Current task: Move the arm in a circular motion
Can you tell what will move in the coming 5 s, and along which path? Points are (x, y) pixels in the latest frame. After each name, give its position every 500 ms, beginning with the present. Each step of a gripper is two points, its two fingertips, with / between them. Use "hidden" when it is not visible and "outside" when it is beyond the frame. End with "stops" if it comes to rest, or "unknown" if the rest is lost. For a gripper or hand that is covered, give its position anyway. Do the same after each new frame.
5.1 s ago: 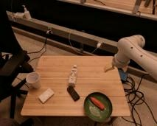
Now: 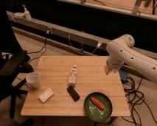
robot's right gripper: (107, 75)/(117, 71) (102, 75)/(112, 71) (107, 74)/(116, 71) (105, 73)/(115, 69) (102, 72)/(112, 69) (107, 70)/(109, 69) (108, 71)/(109, 70) (108, 67)/(109, 67) (106, 68)/(114, 67) (107, 71)/(116, 70) (110, 71)/(118, 71)

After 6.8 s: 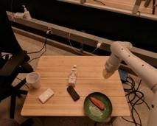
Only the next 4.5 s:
robot's right gripper: (106, 78)/(107, 78) (96, 80)/(97, 80) (87, 78)/(88, 78) (87, 71)/(88, 71) (97, 66)/(98, 66) (110, 67)/(111, 66) (112, 71)/(120, 70) (113, 72)/(122, 71) (112, 74)/(122, 73) (111, 74)/(117, 73)

